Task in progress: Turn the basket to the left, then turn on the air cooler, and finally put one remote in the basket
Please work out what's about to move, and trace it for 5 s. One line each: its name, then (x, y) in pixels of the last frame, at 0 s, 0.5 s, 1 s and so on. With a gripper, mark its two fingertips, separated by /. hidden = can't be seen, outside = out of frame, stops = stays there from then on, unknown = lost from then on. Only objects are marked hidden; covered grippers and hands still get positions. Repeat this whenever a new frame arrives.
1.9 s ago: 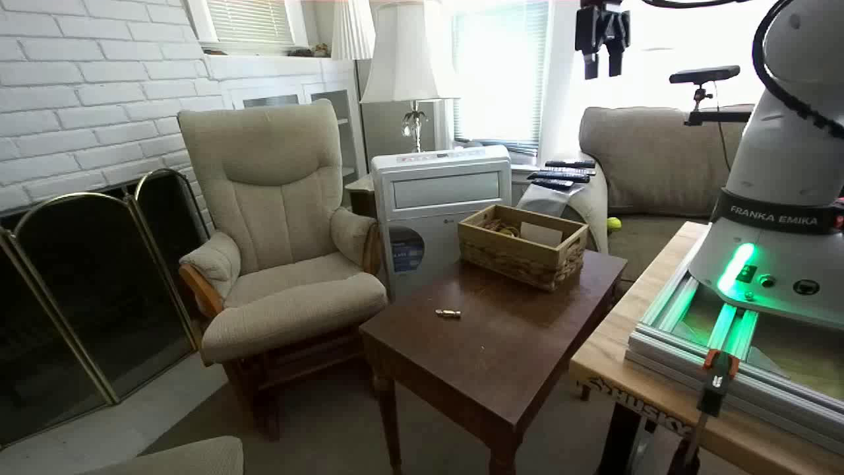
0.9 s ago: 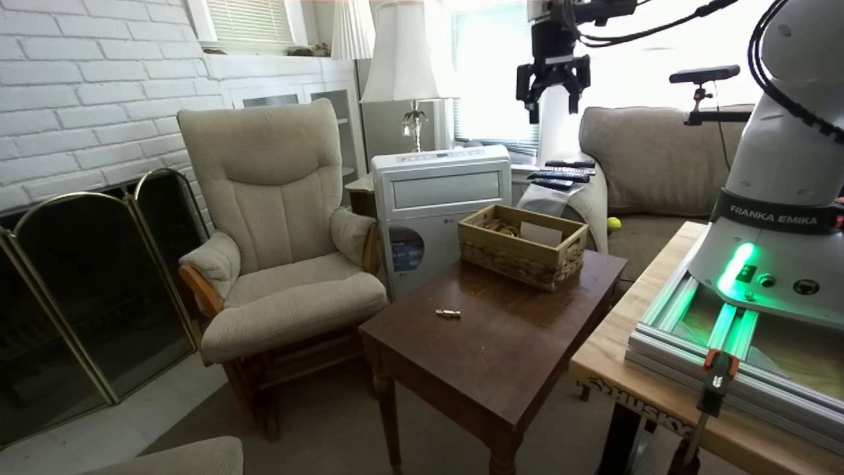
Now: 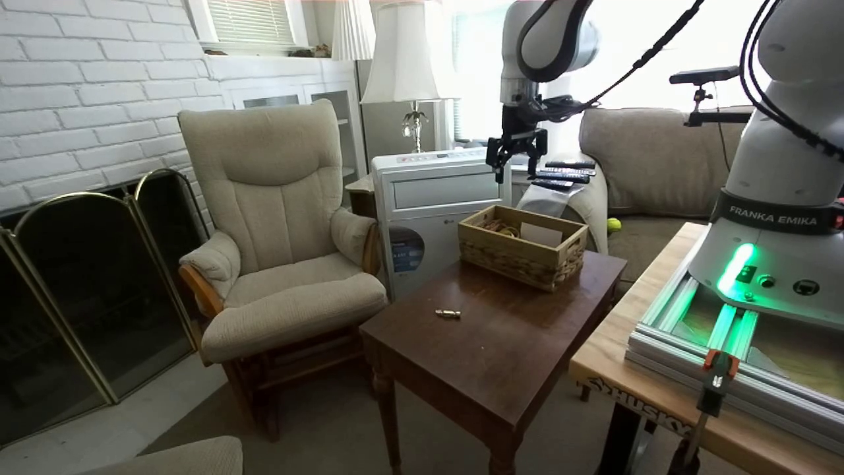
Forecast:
woven basket: (522, 245) (522, 245) (522, 245) (522, 245) (522, 245) (522, 246) (519, 245) (515, 244) (511, 242) (509, 238) (505, 234)
gripper: (530, 174)/(500, 182) (523, 173)/(495, 183) (503, 193)/(482, 206) (506, 219)/(487, 231) (505, 226)/(488, 240) (505, 238)/(491, 250) (502, 242)/(494, 250) (501, 243)/(496, 248) (496, 242)/(494, 245) (499, 245)/(498, 248) (506, 238)/(508, 241)

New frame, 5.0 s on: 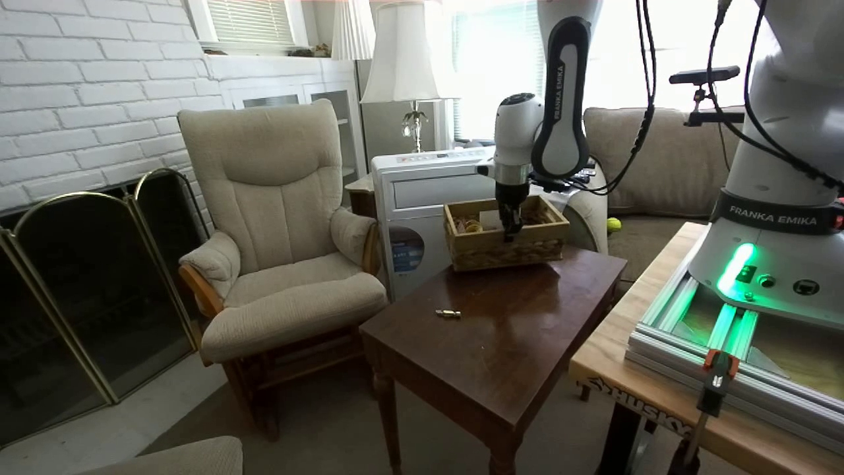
woven basket: (505, 234) (496, 246) (488, 257) (488, 259) (492, 257) stops
gripper: (506, 238)/(508, 241) (512, 247)/(515, 250) (519, 254)/(524, 256) (523, 254)/(528, 255) (523, 252)/(528, 254) (518, 247)/(529, 251) (505, 229)/(528, 242) (505, 202)/(525, 219) (475, 182)/(479, 198) (454, 151)/(446, 159) (443, 142)/(439, 143)

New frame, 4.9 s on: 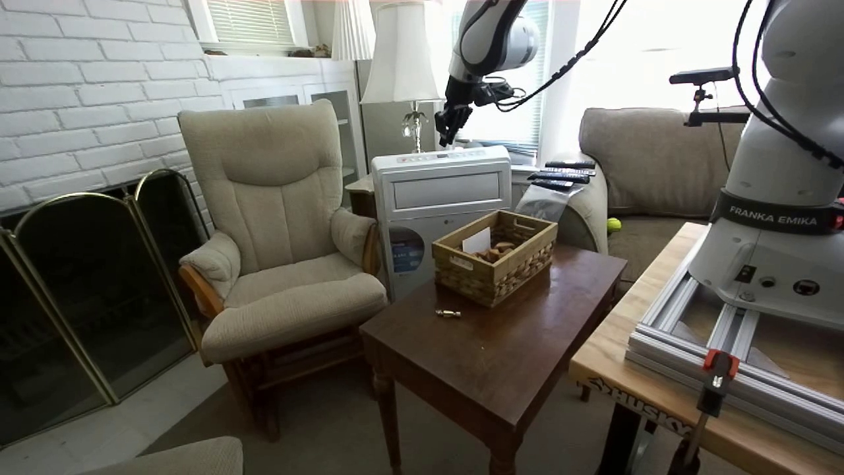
gripper: (448, 143)/(442, 146) (433, 139)/(433, 139) (420, 141)/(420, 141) (419, 143)/(418, 143) (417, 147)/(417, 147) (406, 154)/(405, 154) stops

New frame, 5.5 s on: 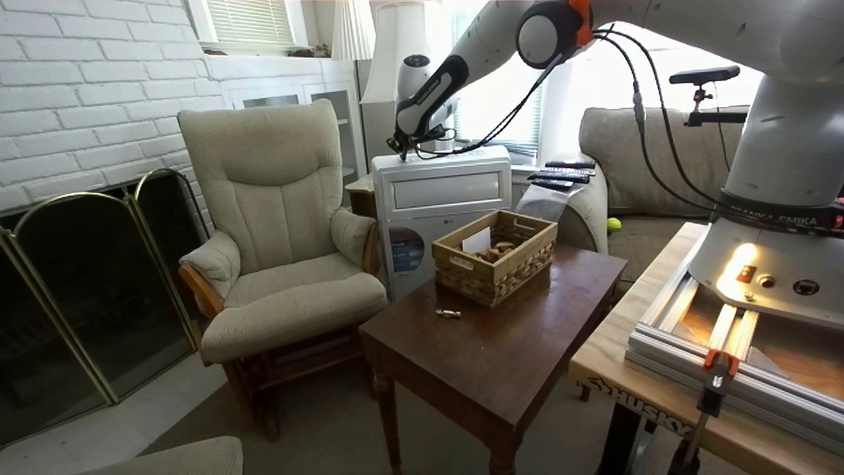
gripper: (403, 158)/(403, 158) (403, 158)/(403, 158) (403, 157)/(403, 158) (402, 143)/(402, 143) (417, 144)/(417, 144) (446, 155)/(446, 155) (471, 166)/(470, 167) (495, 164)/(486, 172) (514, 156)/(497, 170) (532, 159)/(512, 173) (538, 172)/(515, 182)

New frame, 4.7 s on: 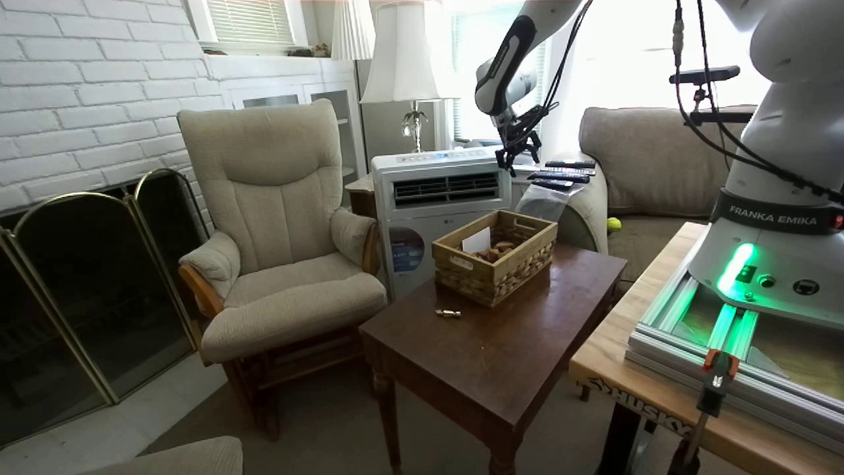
gripper: (537, 163)/(516, 176) (539, 173)/(516, 181) (548, 174)/(526, 180) (550, 168)/(529, 175) (549, 167)/(531, 176) (550, 172)/(533, 182) (537, 172)/(522, 182) (544, 175)/(529, 185) (548, 176)/(534, 186) (551, 177)/(537, 187) (557, 174)/(543, 185)

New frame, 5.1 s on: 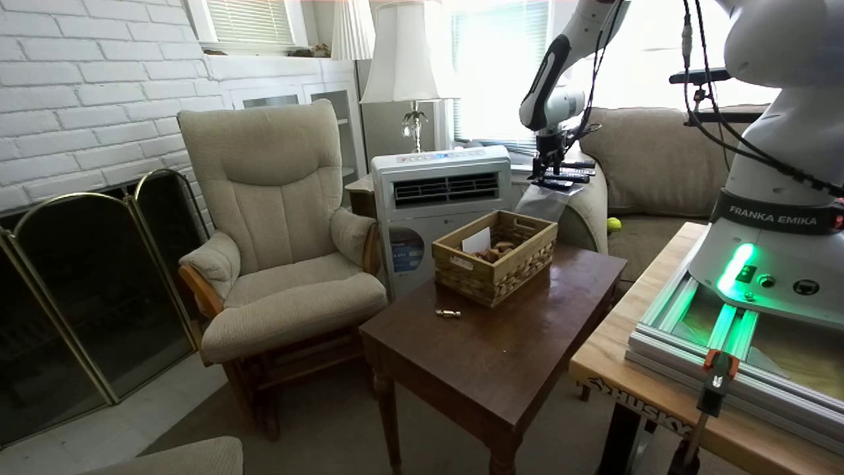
black remote control: (553, 185) (551, 185) (549, 184) (544, 175) (539, 174) (534, 172) (527, 175) (515, 184) (503, 193) (497, 199) (496, 210)
gripper: (557, 174)/(543, 185) (554, 180)/(545, 187) (553, 181)/(546, 186) (545, 172)/(538, 177) (532, 167)/(526, 172) (531, 170)/(526, 174) (528, 173)/(524, 176) (510, 182)/(508, 186) (498, 191)/(500, 196) (491, 197)/(498, 203) (489, 208)/(499, 214)

